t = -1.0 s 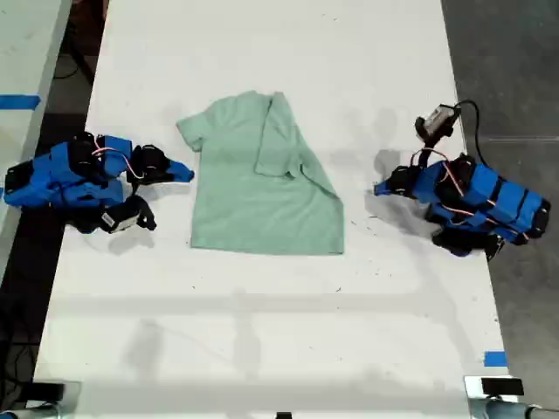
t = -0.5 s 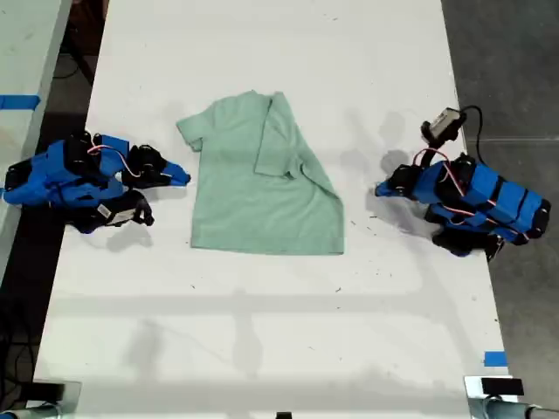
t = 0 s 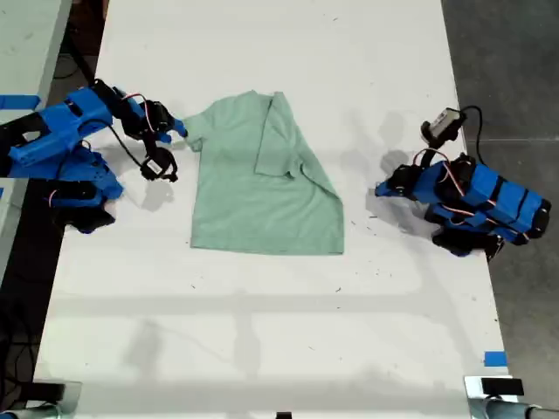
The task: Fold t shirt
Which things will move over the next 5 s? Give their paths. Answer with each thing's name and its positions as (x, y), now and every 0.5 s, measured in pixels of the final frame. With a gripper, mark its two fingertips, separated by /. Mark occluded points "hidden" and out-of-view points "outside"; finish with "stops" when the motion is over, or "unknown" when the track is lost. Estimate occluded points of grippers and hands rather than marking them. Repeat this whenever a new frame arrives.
robot's left gripper: (183, 133)/(175, 136) (188, 116)/(179, 118) (199, 119)/(199, 119) (258, 130)/(257, 130) (275, 138)/(266, 139) (207, 72)/(206, 72) (190, 143)/(189, 143) (193, 152)/(192, 152) stops

